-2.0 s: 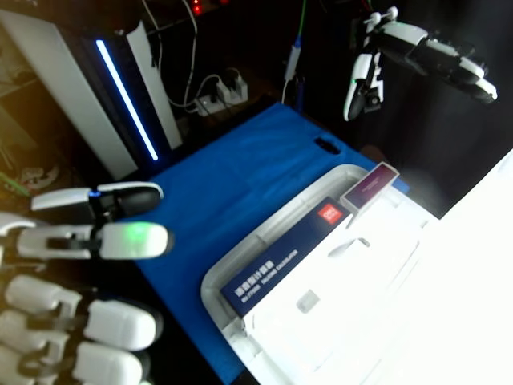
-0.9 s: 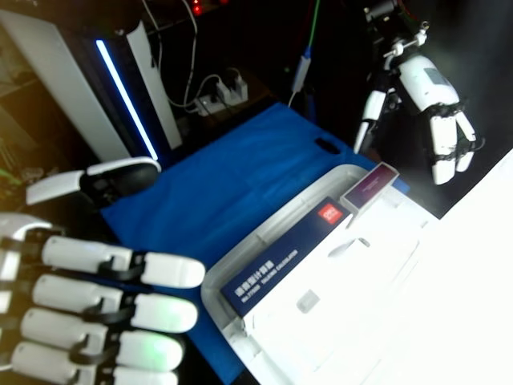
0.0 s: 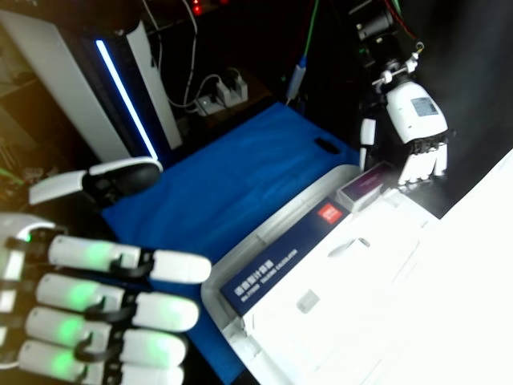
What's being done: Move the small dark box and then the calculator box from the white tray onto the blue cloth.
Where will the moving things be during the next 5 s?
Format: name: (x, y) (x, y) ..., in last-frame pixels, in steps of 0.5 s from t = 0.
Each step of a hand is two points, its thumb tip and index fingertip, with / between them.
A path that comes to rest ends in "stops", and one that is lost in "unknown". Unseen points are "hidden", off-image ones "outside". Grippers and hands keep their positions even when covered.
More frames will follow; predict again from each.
small dark purple and white box: (366, 191) (366, 193) (367, 156) (321, 137) (295, 133) (277, 142) (267, 146) (254, 172) stops
left robot hand: (162, 168)/(211, 269) (166, 167)/(217, 265) (176, 164)/(234, 257) (173, 162)/(232, 259) (175, 159)/(235, 257) (176, 156)/(239, 253) (173, 151)/(237, 253) (174, 152)/(236, 252) (199, 190)/(269, 295) (224, 221)/(297, 330) (235, 240)/(305, 357)
right robot hand: (362, 172)/(402, 185) (359, 174)/(402, 187) (361, 132)/(405, 137) (321, 112)/(342, 131) (299, 109)/(308, 135) (285, 121)/(293, 150) (281, 122)/(295, 159) (277, 121)/(301, 161) (289, 113)/(326, 142) (291, 109)/(333, 124) (285, 100)/(337, 96)

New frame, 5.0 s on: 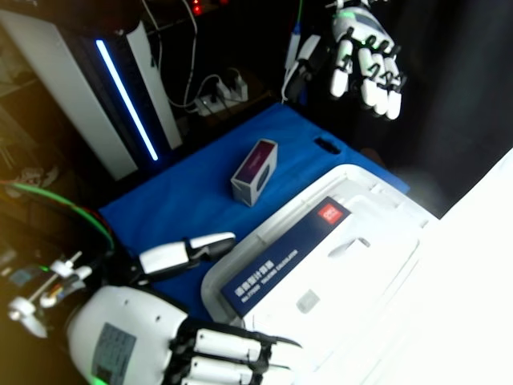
navy and white calculator box: (290, 264) (291, 259) (290, 256) (278, 232) (263, 193) (243, 186) (235, 195) (226, 197) (223, 202) (224, 202) (220, 204)
left robot hand: (235, 240)/(305, 357) (251, 238)/(313, 332) (248, 245)/(292, 300) (226, 222)/(284, 265) (198, 186)/(282, 215) (178, 175)/(261, 198) (182, 185)/(248, 211) (176, 186)/(237, 214) (177, 192)/(229, 224) (183, 182)/(231, 220) (183, 150)/(239, 201)
right robot hand: (285, 100)/(337, 96) (278, 98)/(334, 96) (277, 101)/(335, 98) (308, 107)/(389, 106) (351, 111)/(451, 105) (363, 111)/(459, 108) (360, 113)/(451, 112) (360, 114)/(450, 112) (355, 113)/(450, 112) (353, 115)/(446, 115) (353, 115)/(445, 115)

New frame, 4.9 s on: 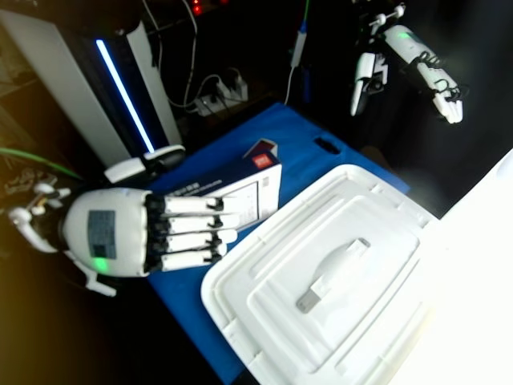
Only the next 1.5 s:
left robot hand: (184, 152)/(239, 205) (177, 146)/(240, 184) (162, 140)/(220, 180) (152, 137)/(208, 177)
right robot hand: (353, 115)/(445, 115) (353, 115)/(445, 115) (344, 108)/(442, 105) (339, 104)/(440, 99)

